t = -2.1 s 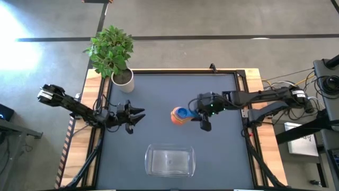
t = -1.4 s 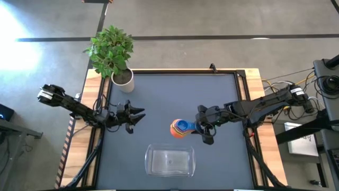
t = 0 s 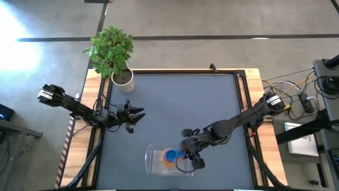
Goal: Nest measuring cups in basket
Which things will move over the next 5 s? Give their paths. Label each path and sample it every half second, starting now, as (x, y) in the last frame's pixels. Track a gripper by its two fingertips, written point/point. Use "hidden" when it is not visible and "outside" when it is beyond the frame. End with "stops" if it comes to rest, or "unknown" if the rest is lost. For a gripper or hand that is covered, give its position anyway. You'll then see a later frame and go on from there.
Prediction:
robot's left gripper: (145, 110)/(145, 114) (145, 109)/(146, 114) (145, 110)/(146, 114) (145, 110)/(146, 114) (141, 107)/(141, 111) (136, 103)/(136, 103) (127, 100)/(127, 100) (131, 107)/(131, 107) (132, 109)/(132, 109) (133, 111)/(133, 111) (134, 112)/(134, 112)
robot's right gripper: (184, 157)/(182, 152) (178, 160)/(177, 155) (179, 162)/(177, 154) (180, 163)/(178, 154) (186, 143)/(183, 135) (195, 121)/(194, 117) (205, 113)/(205, 113) (209, 116)/(209, 116) (215, 115)/(215, 115) (215, 117)/(215, 117) (212, 111)/(212, 110)

